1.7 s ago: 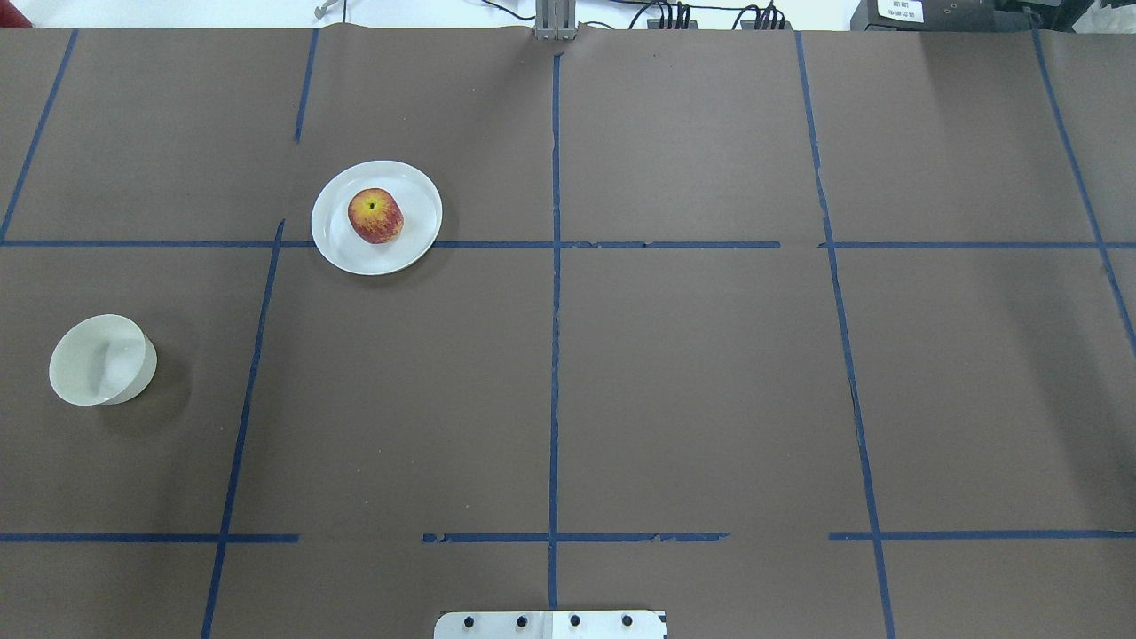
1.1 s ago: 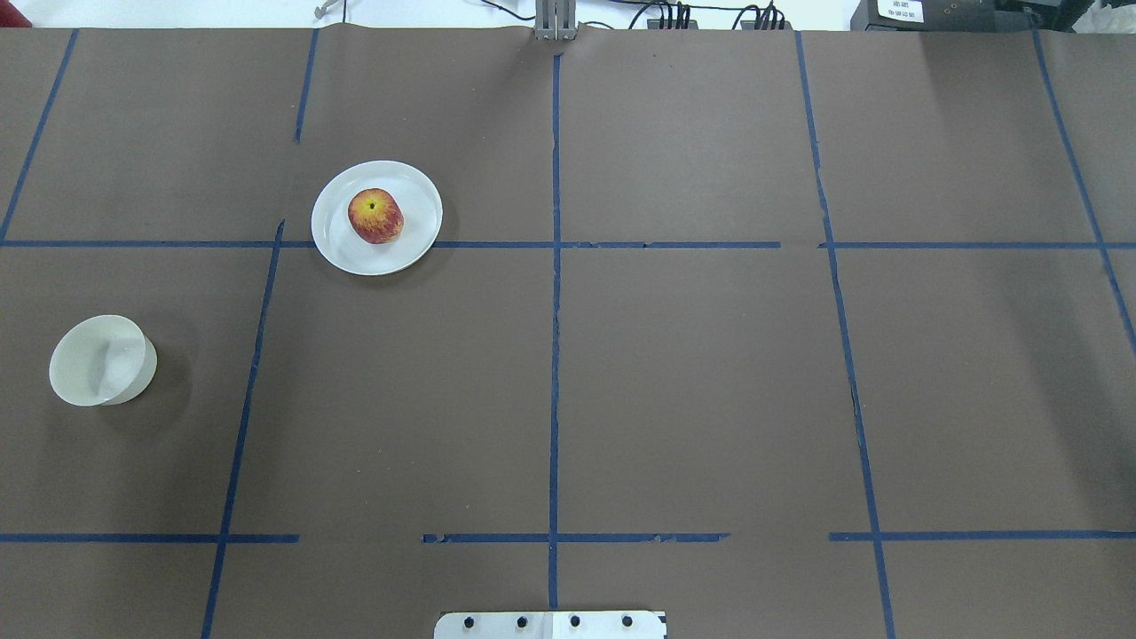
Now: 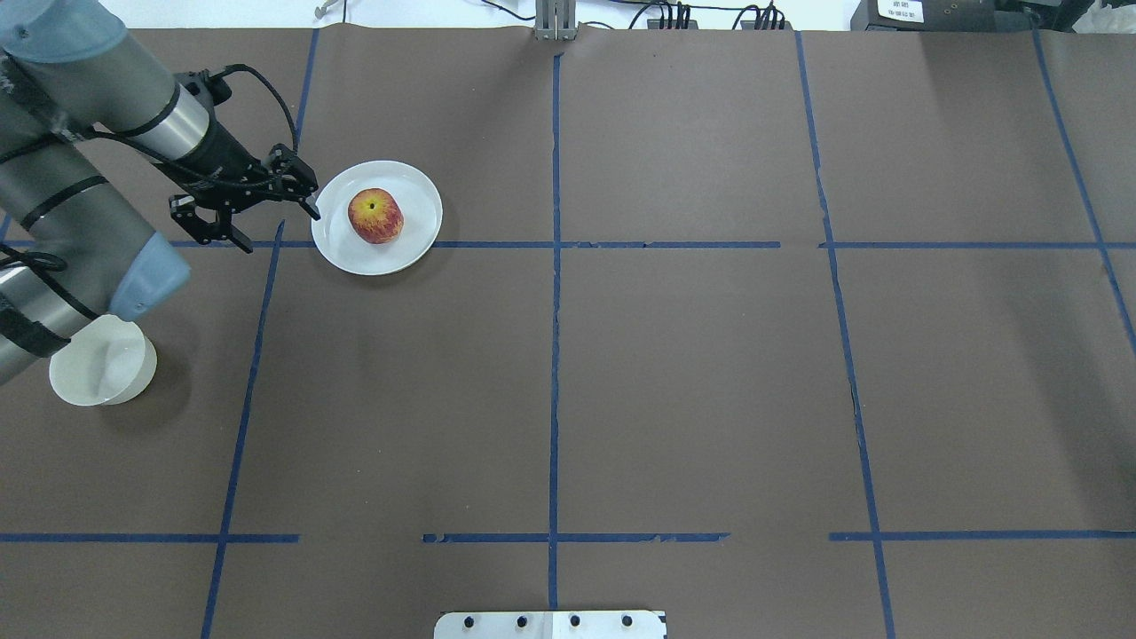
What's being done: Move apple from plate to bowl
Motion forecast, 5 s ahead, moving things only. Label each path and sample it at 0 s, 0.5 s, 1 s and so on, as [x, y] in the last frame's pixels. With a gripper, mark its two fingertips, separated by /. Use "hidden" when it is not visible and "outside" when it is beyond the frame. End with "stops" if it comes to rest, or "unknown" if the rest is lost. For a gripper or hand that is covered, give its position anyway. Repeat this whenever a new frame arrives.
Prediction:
red and yellow apple: [375, 215] [375, 215] [375, 215] [375, 215] [375, 215] [375, 215] [376, 216] [362, 207] [301, 185] [197, 254] [94, 323]
robot's left gripper: [252, 245]/[314, 216] [304, 236]/[362, 205] [328, 210]/[384, 179] [340, 219]/[394, 189] [346, 235]/[401, 206] [346, 230]/[400, 202] [353, 234]/[402, 208] [356, 222]/[396, 200] [283, 199]/[330, 177] [153, 269]/[205, 254] [57, 337]/[111, 324]

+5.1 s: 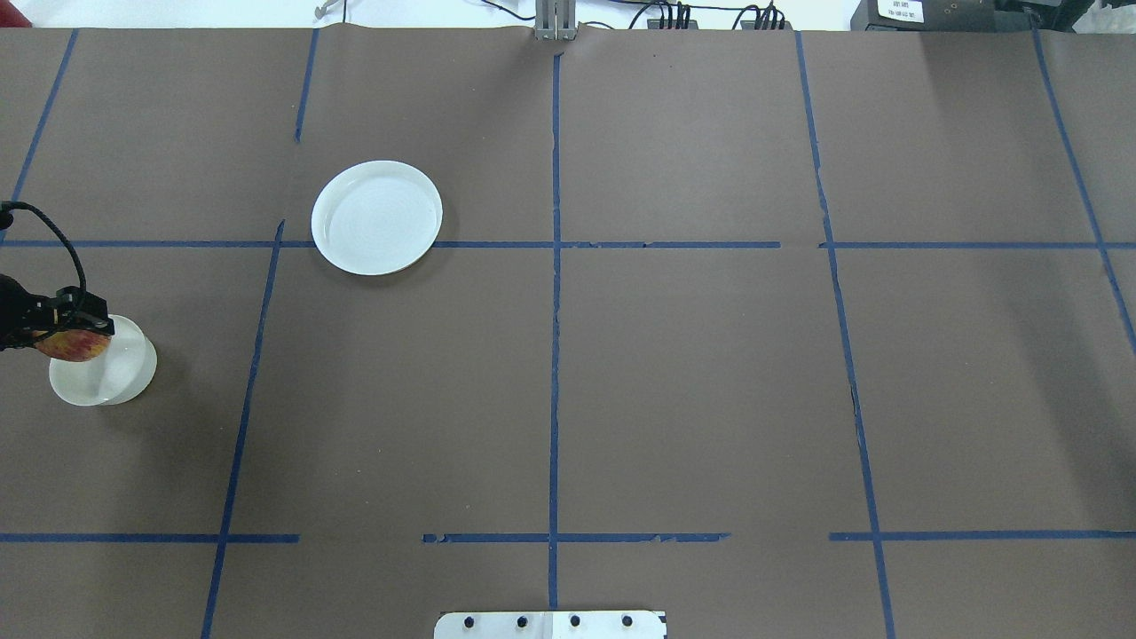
red and yellow apple: [75, 335] [81, 335] [87, 344] [95, 349] [102, 353] [109, 352] stops
robot's left gripper: [55, 341]/[108, 328] [61, 343]/[113, 329] [67, 350]/[119, 336] [76, 359]/[128, 346] [77, 361]/[131, 348] [71, 354]/[131, 339] [14, 323]/[92, 304] outside outside outside outside

